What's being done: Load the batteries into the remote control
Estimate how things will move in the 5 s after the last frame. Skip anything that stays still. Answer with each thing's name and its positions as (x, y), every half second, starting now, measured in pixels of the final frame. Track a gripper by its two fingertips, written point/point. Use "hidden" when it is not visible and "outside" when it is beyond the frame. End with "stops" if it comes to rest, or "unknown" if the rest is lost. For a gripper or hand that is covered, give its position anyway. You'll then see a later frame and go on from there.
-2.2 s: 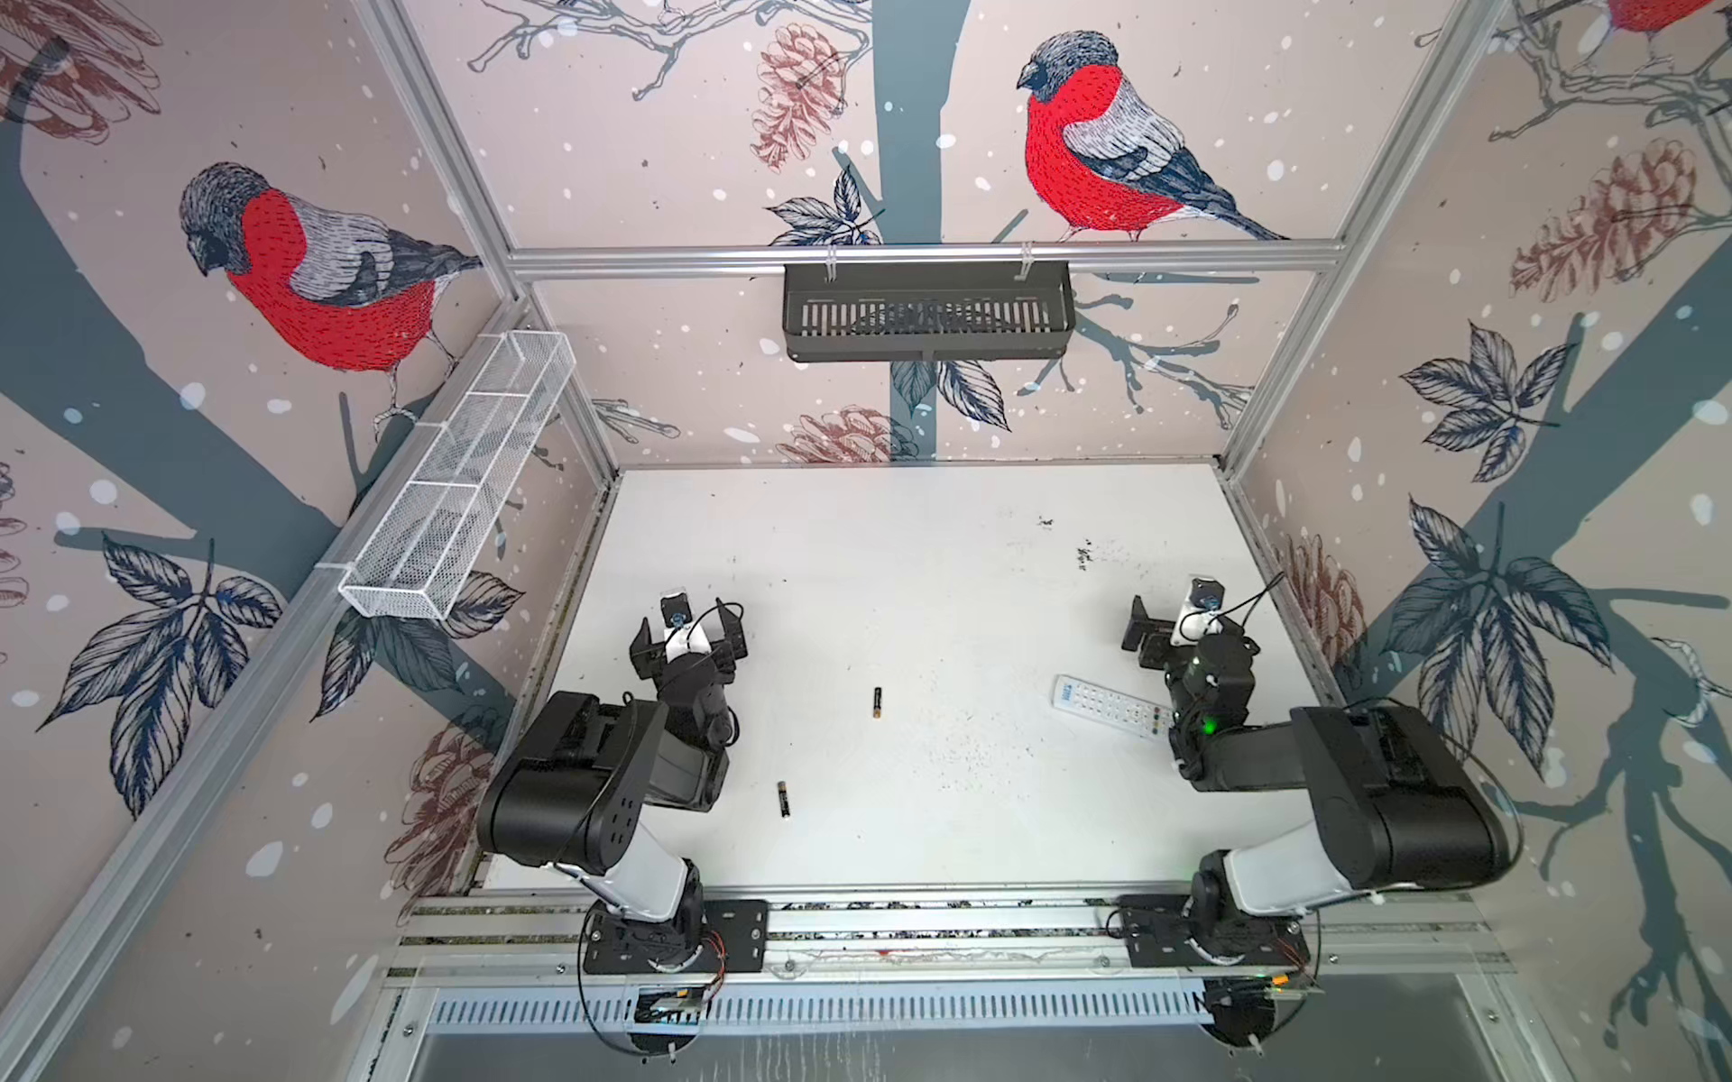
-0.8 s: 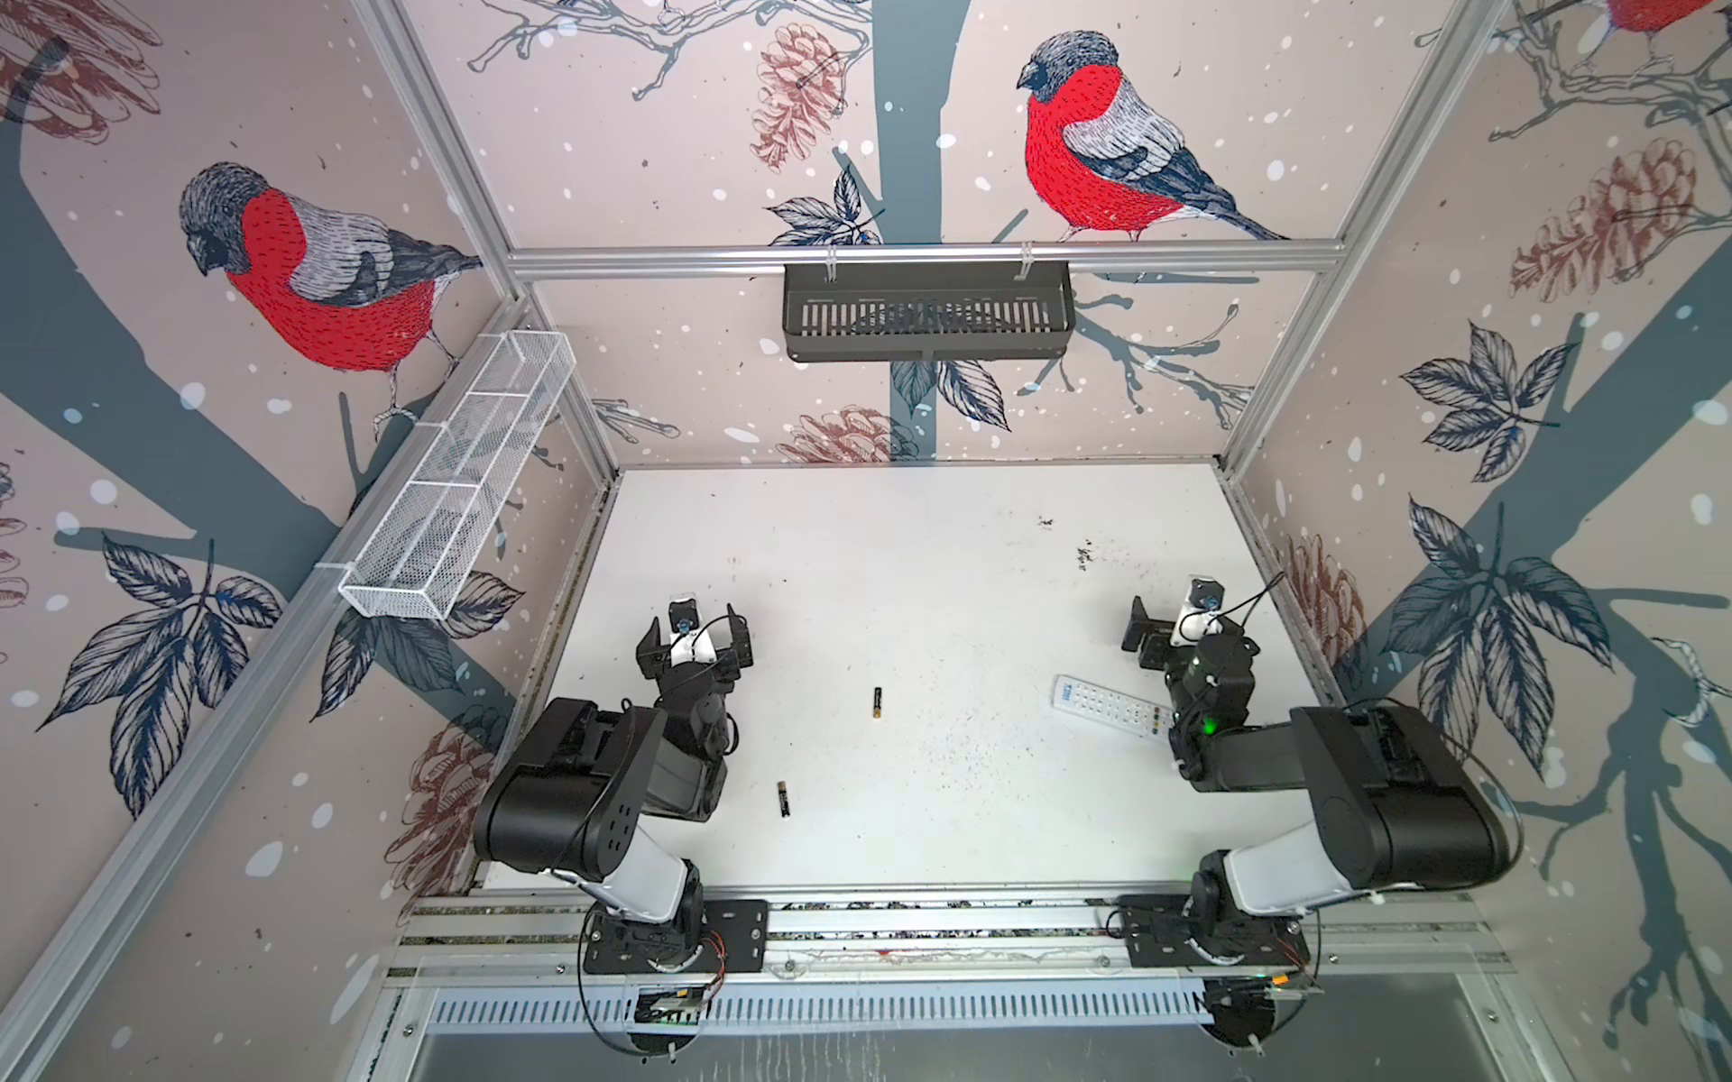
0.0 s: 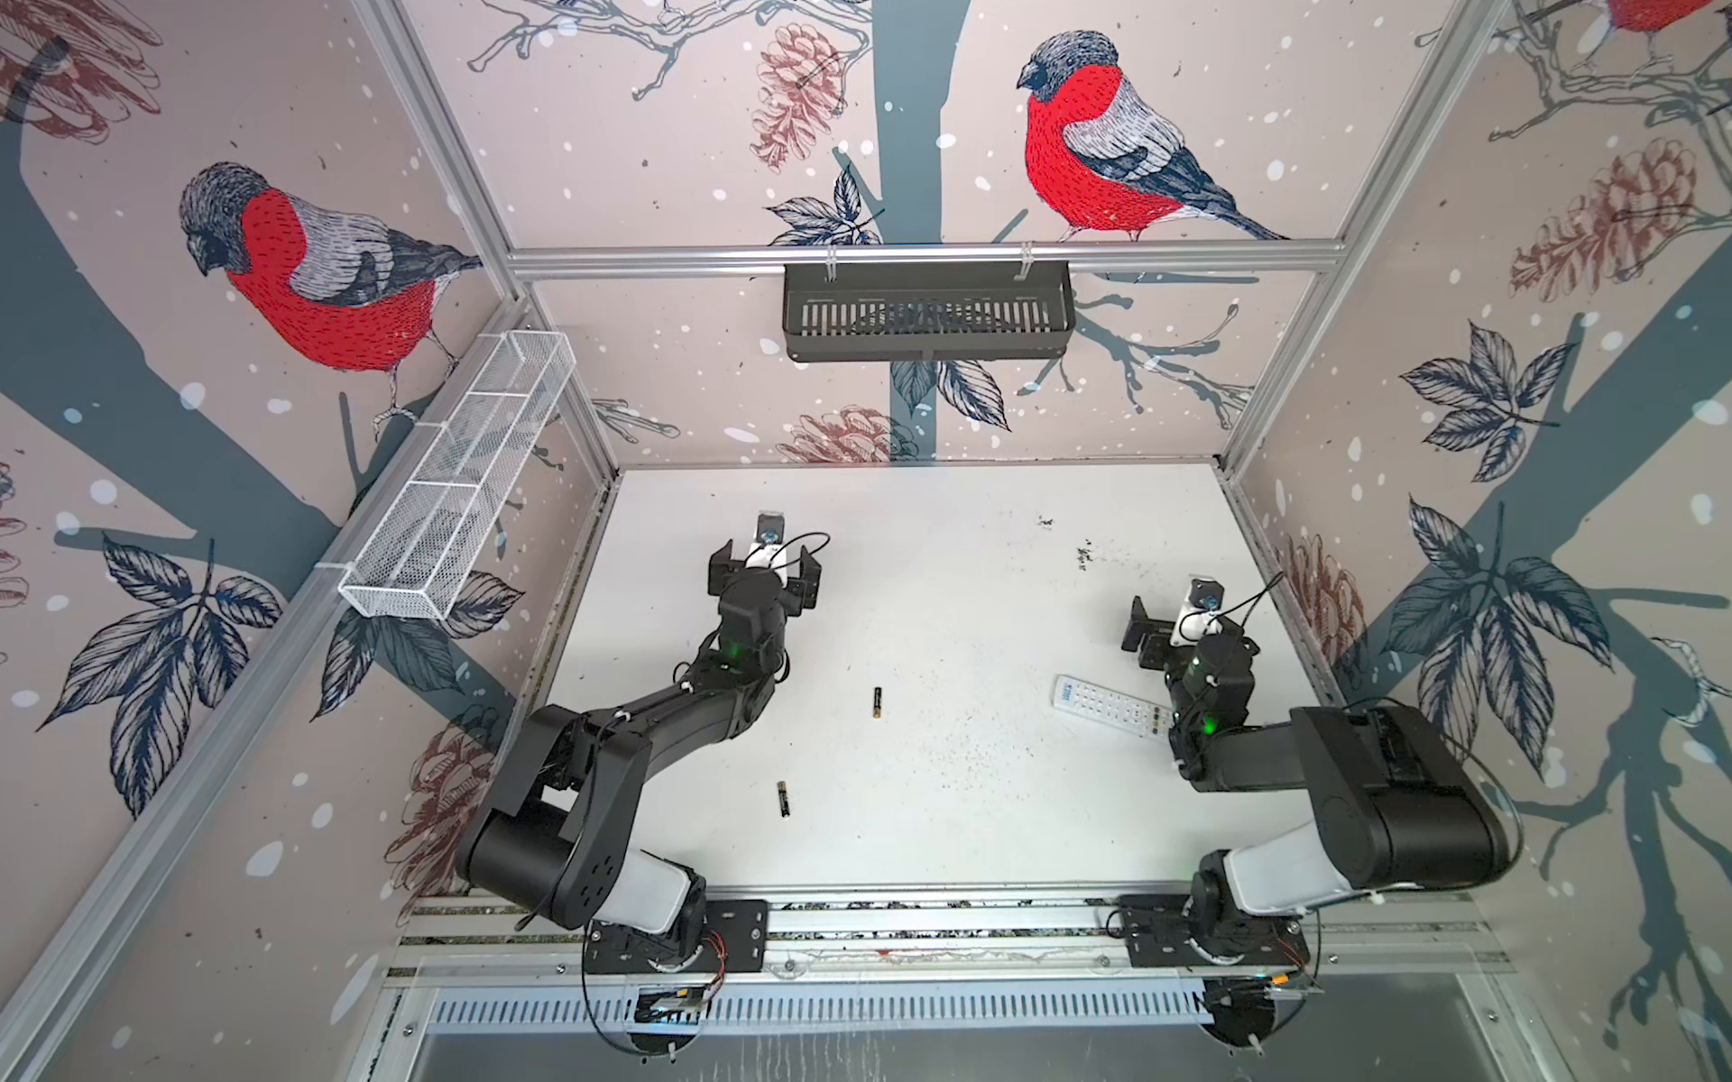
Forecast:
white remote control: (1120, 709) (1120, 709) (1120, 709) (1119, 709) (1083, 697) (1006, 668) (1005, 669) (1012, 678) stops
robot's left gripper: (734, 542)/(802, 548) (819, 566)/(885, 579) (841, 593)/(906, 610) (857, 590)/(921, 612) (858, 588)/(922, 610) (898, 613)/(955, 641) (942, 633)/(991, 659) (959, 685)/(1005, 711) (979, 669)/(1029, 705) (1007, 653)/(1051, 697) (1032, 639)/(1068, 676)
robot's right gripper: (1137, 601)/(1205, 609) (1141, 575)/(1210, 587) (1139, 642)/(1204, 674) (1142, 690)/(1202, 732) (1093, 677)/(1148, 711) (1008, 632)/(1061, 652) (1066, 648)/(1125, 669) (1108, 642)/(1170, 667) (1119, 640)/(1181, 668) (1152, 624)/(1214, 659) (1163, 627)/(1226, 664)

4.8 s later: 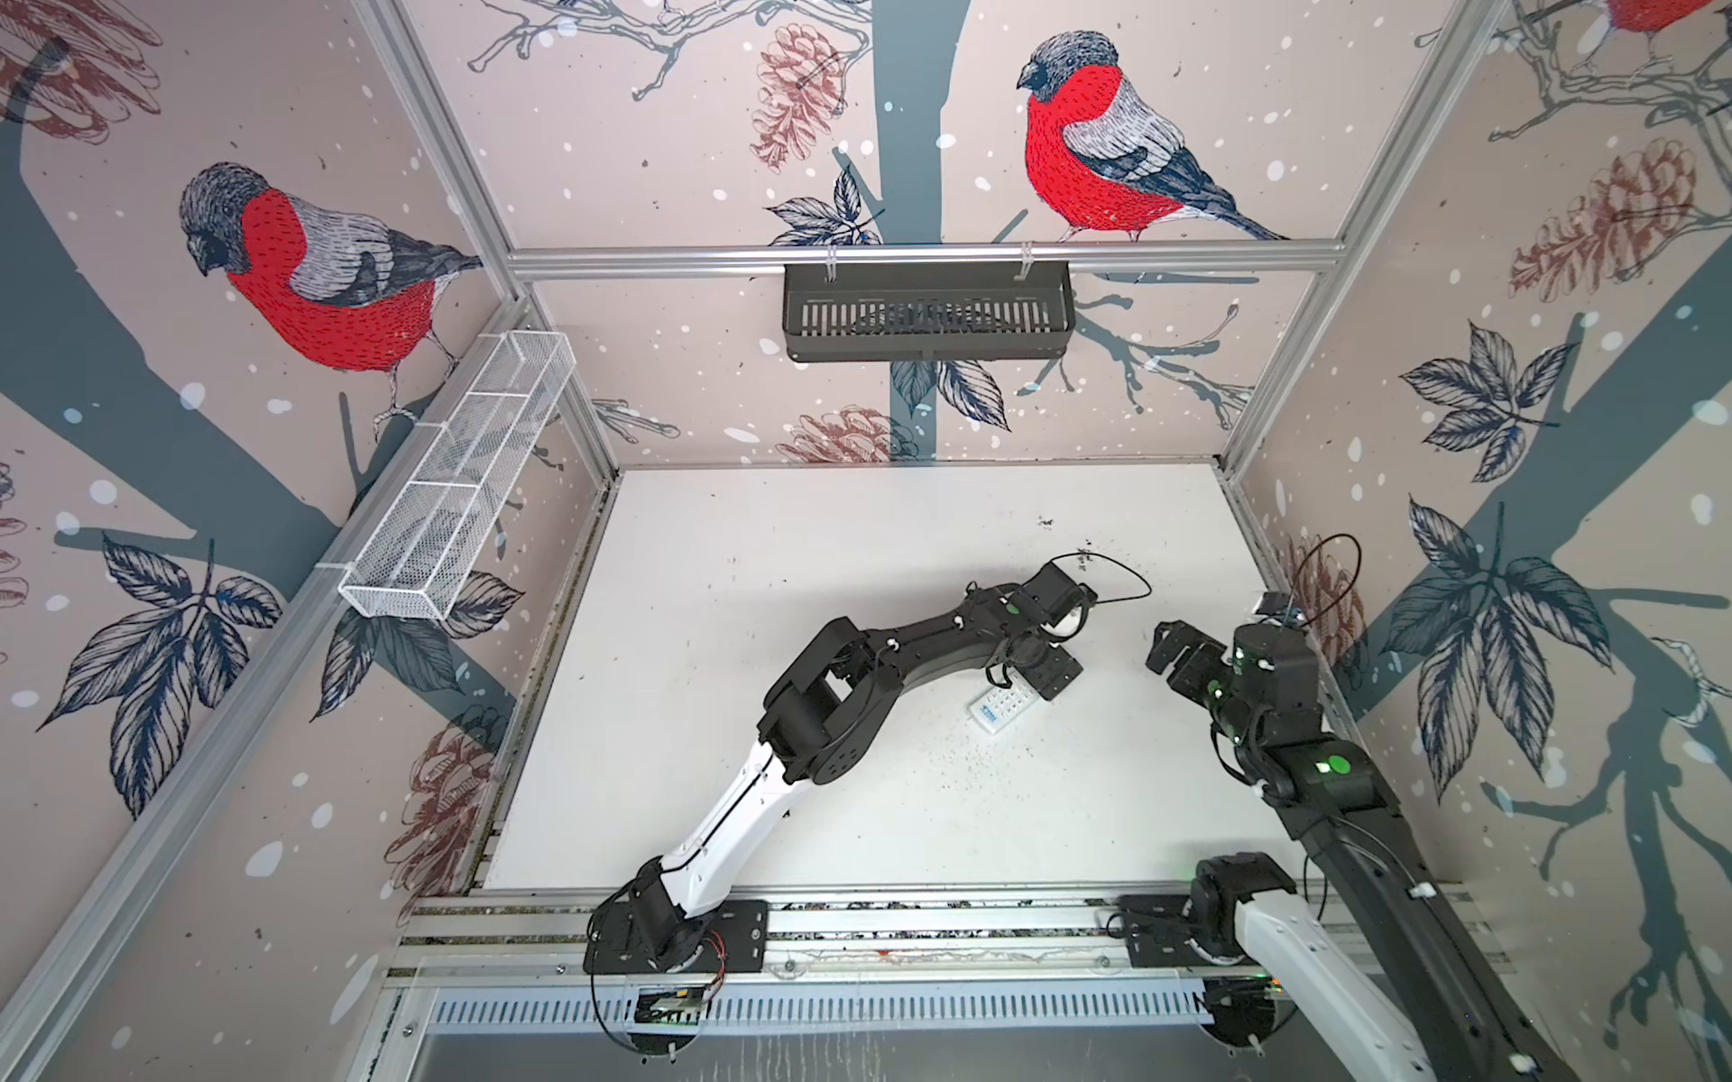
white remote control: (1023, 687) (1015, 682) (1015, 682) (1015, 682) (1015, 682) (1010, 680) (977, 668) (909, 641) (863, 643) (853, 649) (860, 619)
robot's left gripper: (1028, 641)/(1067, 681) (1027, 640)/(1056, 669) (984, 610)/(1019, 636) (1011, 645)/(1059, 683) (1018, 635)/(1063, 669) (1032, 633)/(1062, 656) (1009, 613)/(1036, 633) (932, 563)/(955, 578) (882, 566)/(886, 591) (875, 572)/(870, 594) (870, 557)/(866, 600)
robot's right gripper: (1161, 627)/(1225, 664) (1162, 627)/(1225, 664) (1142, 638)/(1202, 672) (1146, 633)/(1206, 666) (1149, 632)/(1209, 666) (1150, 634)/(1210, 667) (1138, 642)/(1195, 673) (1001, 670)/(1032, 647) (886, 703)/(897, 646) (834, 696)/(841, 641) (837, 659)/(846, 633)

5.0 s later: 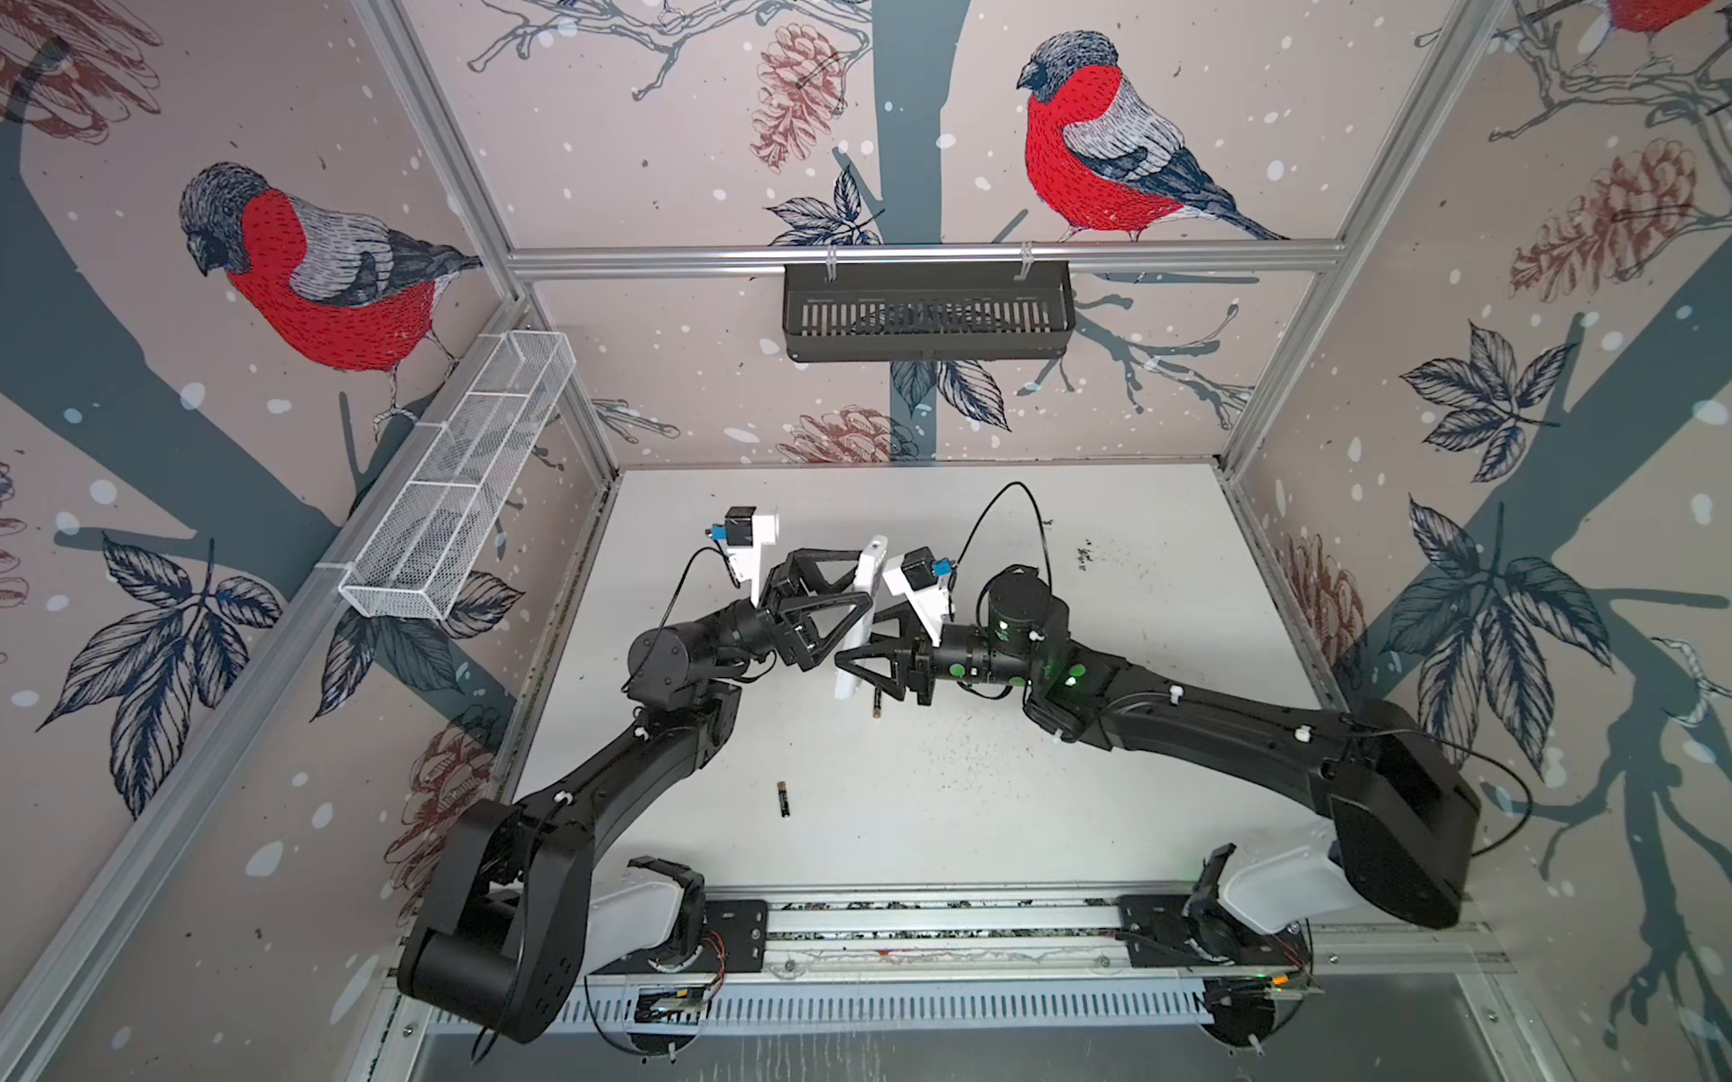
white remote control: (861, 617) (885, 601) (892, 603) (893, 603) (879, 617) (861, 635) (846, 637) (838, 631) (824, 630) (809, 630) (801, 634)
robot's left gripper: (869, 556)/(868, 597) (860, 563)/(888, 582) (861, 575)/(890, 593) (891, 580)/(905, 590) (897, 582)/(903, 587) (864, 602)/(872, 604) (838, 612)/(848, 613) (833, 606)/(843, 607) (828, 604)/(838, 605) (808, 610)/(819, 610) (801, 618)/(813, 619)
robot's right gripper: (837, 657)/(848, 631) (868, 646)/(895, 625) (879, 646)/(907, 623) (883, 647)/(911, 623) (882, 645)/(910, 622) (901, 641)/(951, 617) (865, 648)/(910, 644) (855, 642)/(897, 644) (846, 636)/(885, 640) (829, 636)/(871, 645) (823, 643)/(870, 649)

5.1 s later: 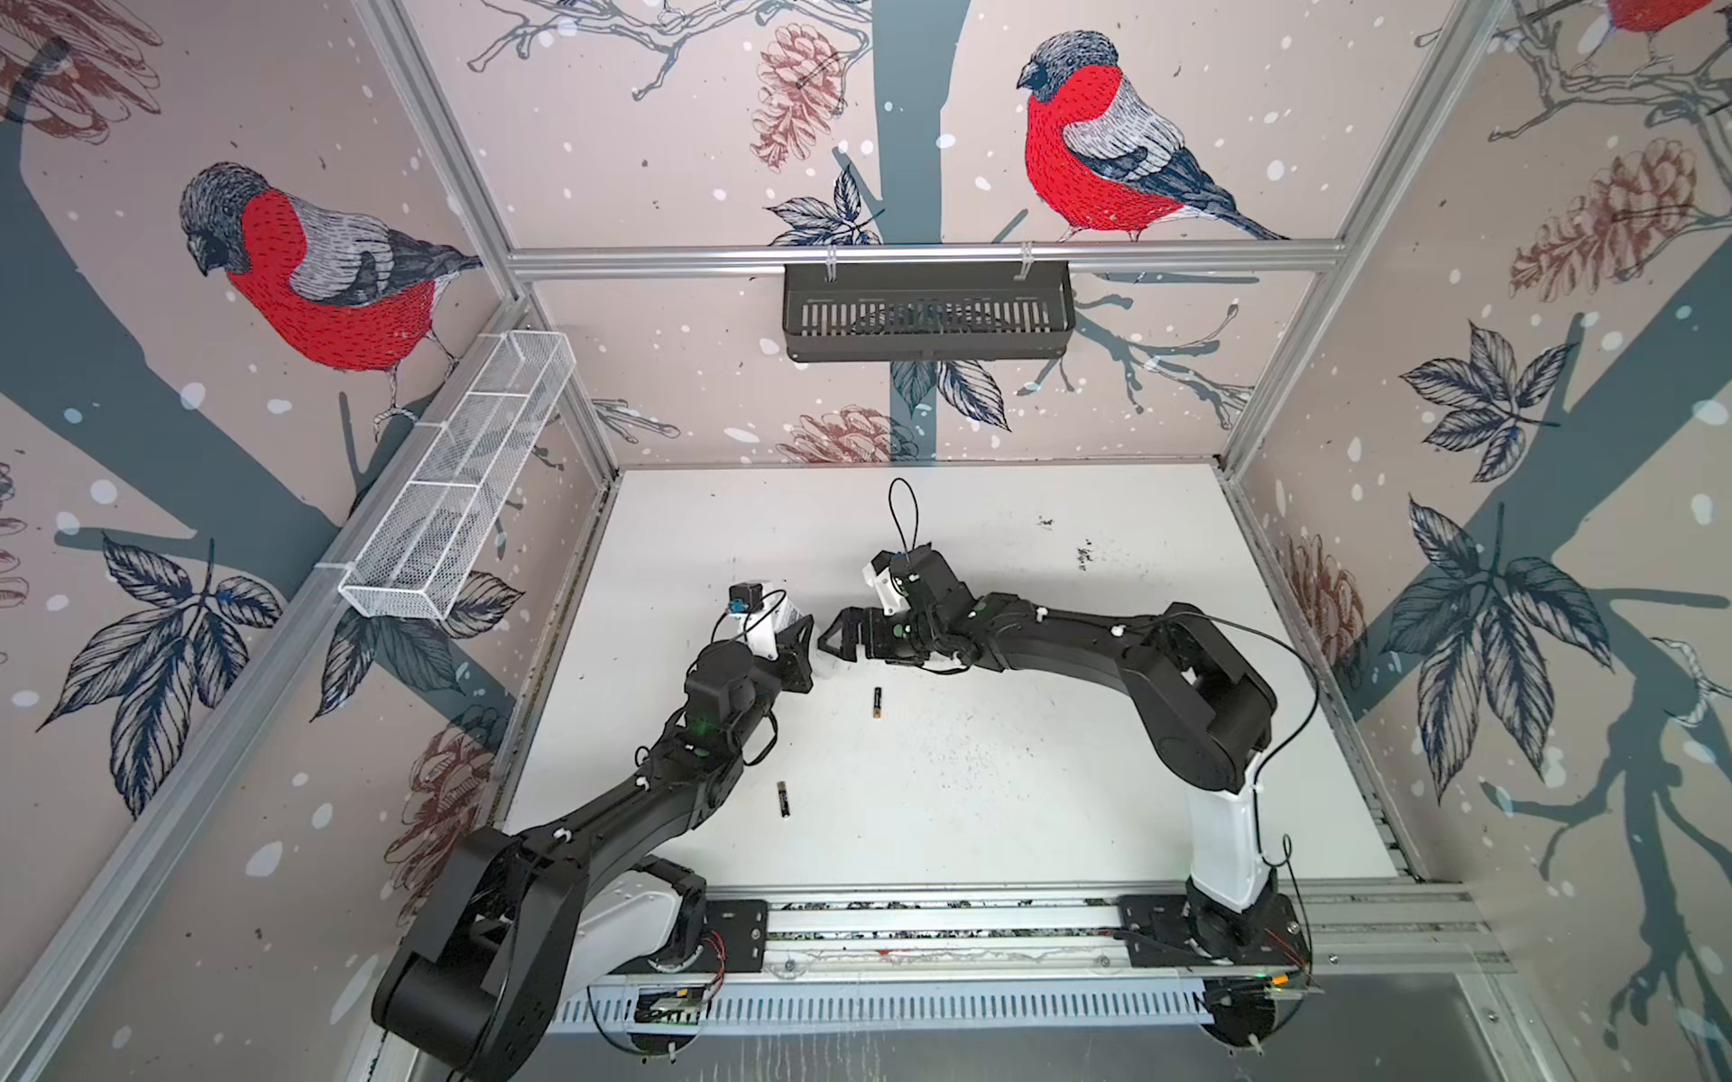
white remote control: (801, 636) (806, 635) (808, 629) (812, 625) (815, 625) (819, 626) (831, 618) (843, 612) (848, 615) (841, 615) (801, 608)
robot's left gripper: (800, 617)/(813, 618) (806, 615)/(818, 617) (808, 610)/(820, 612) (812, 605)/(824, 606) (813, 604)/(825, 605) (815, 610)/(826, 611) (825, 595)/(835, 596) (841, 592)/(851, 594) (845, 594)/(854, 596) (838, 593)/(847, 594) (790, 588)/(801, 586)
robot's right gripper: (823, 642)/(871, 648) (832, 634)/(882, 638) (835, 628)/(885, 630) (848, 617)/(899, 615) (846, 619)/(898, 615) (840, 616)/(890, 609) (851, 647)/(890, 621) (856, 641)/(882, 615) (863, 633)/(877, 618) (868, 630)/(877, 621) (897, 640)/(909, 634)

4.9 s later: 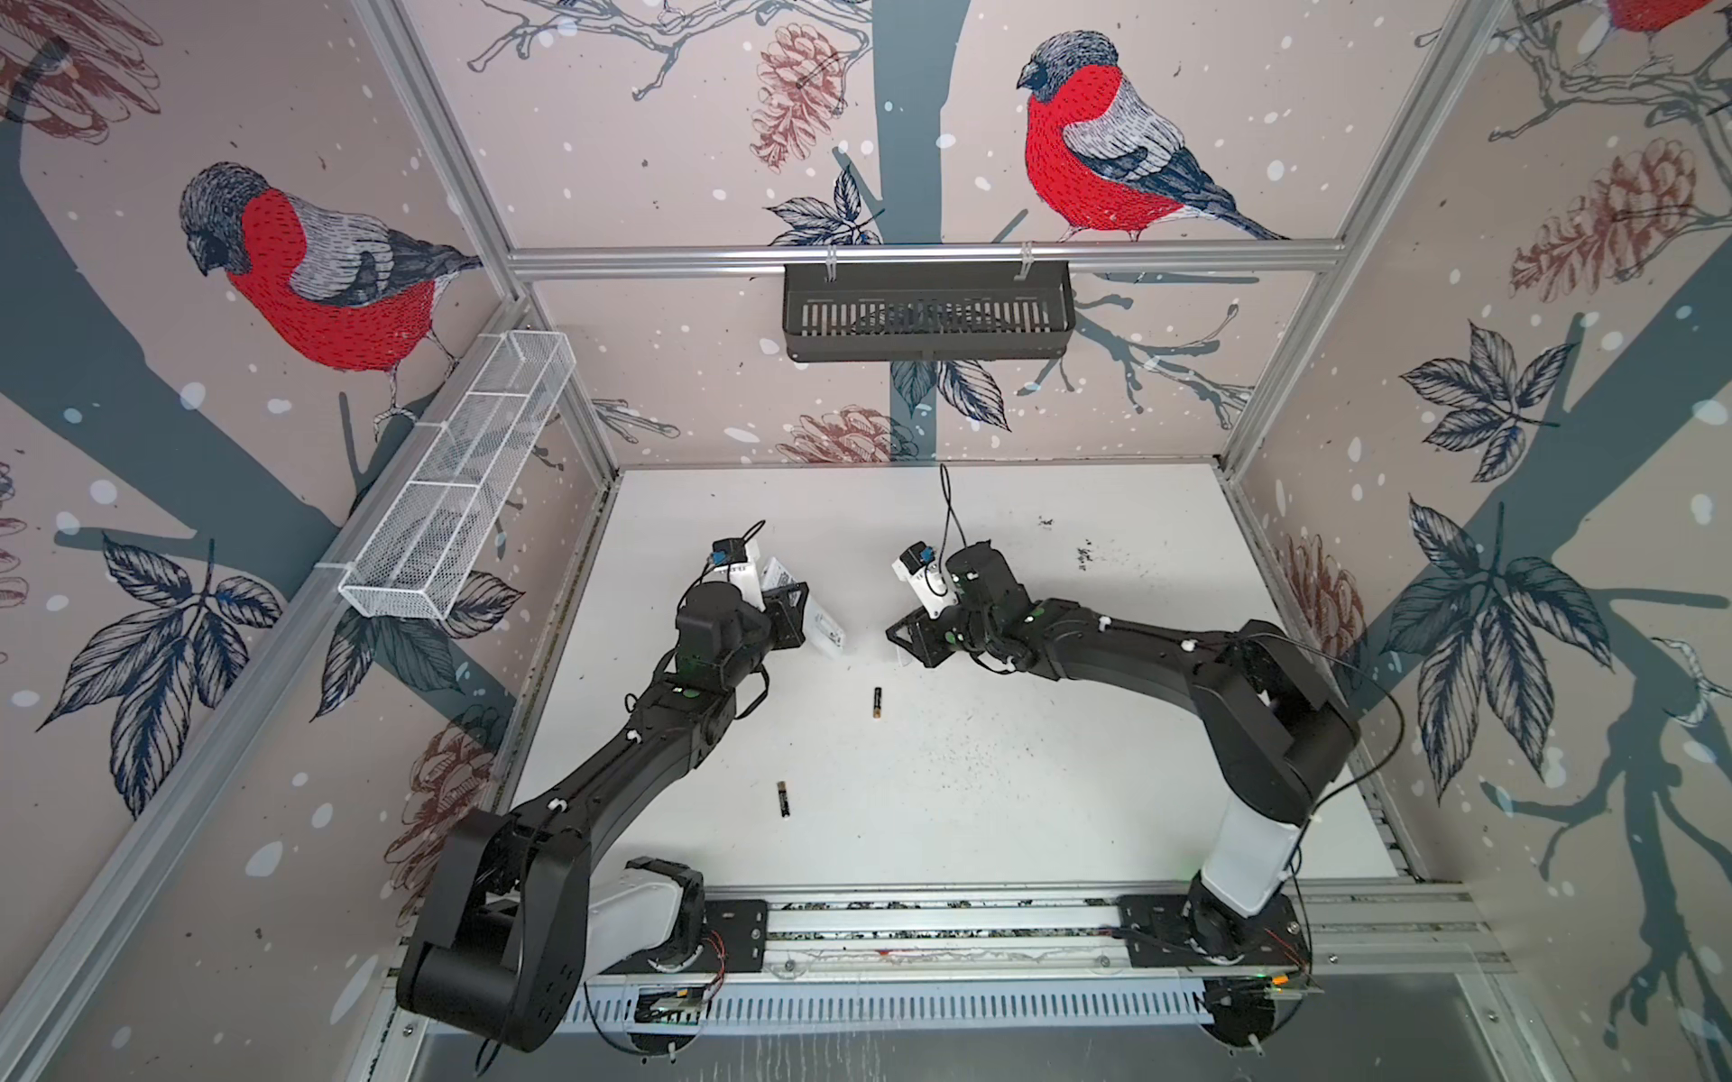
white remote control: (806, 606) (783, 618) (773, 624) (770, 625) (769, 625) (776, 629) (804, 645) (840, 657) stops
robot's left gripper: (795, 588)/(806, 586) (773, 598)/(785, 596) (763, 606)/(776, 604) (758, 607)/(770, 604) (757, 607)/(770, 605) (763, 611)/(775, 608) (797, 623)/(808, 621) (835, 633)/(843, 632) stops
robot's right gripper: (888, 634)/(899, 627) (926, 666)/(943, 660) (897, 675)/(930, 662) (875, 709)/(907, 694) (868, 706)/(892, 696) (878, 707)/(890, 701) (891, 713)/(898, 708) (881, 701)/(888, 695) (878, 693)/(884, 687) stops

